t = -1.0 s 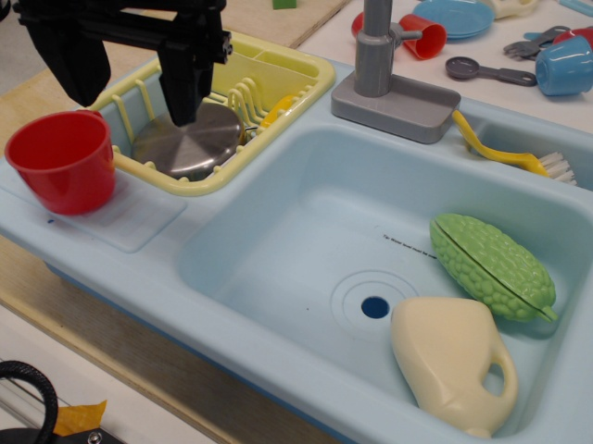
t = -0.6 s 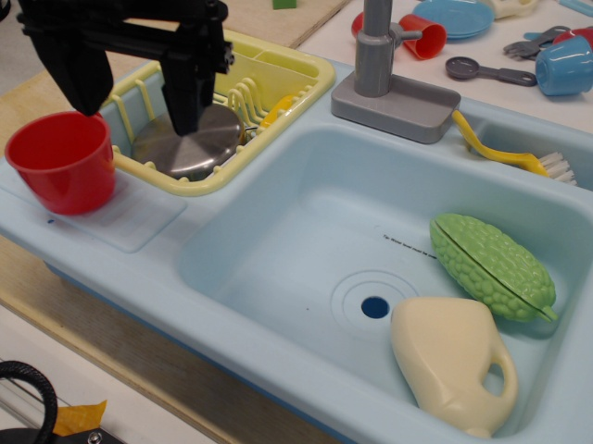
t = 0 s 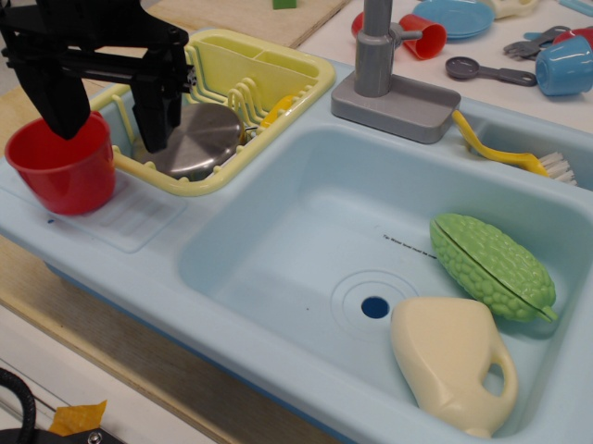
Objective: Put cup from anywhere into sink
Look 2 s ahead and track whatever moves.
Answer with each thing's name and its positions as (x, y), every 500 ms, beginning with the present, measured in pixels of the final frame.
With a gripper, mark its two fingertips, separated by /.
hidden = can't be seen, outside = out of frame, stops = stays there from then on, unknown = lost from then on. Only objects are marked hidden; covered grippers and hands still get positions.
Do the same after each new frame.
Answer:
red plastic cup: (63, 162) (63, 162) (65, 161) (153, 149) (312, 173)
black robot gripper: (68, 137)/(157, 151) (64, 165)/(135, 176) (91, 179)/(117, 188) (182, 167)/(208, 175) (340, 190)/(369, 197)

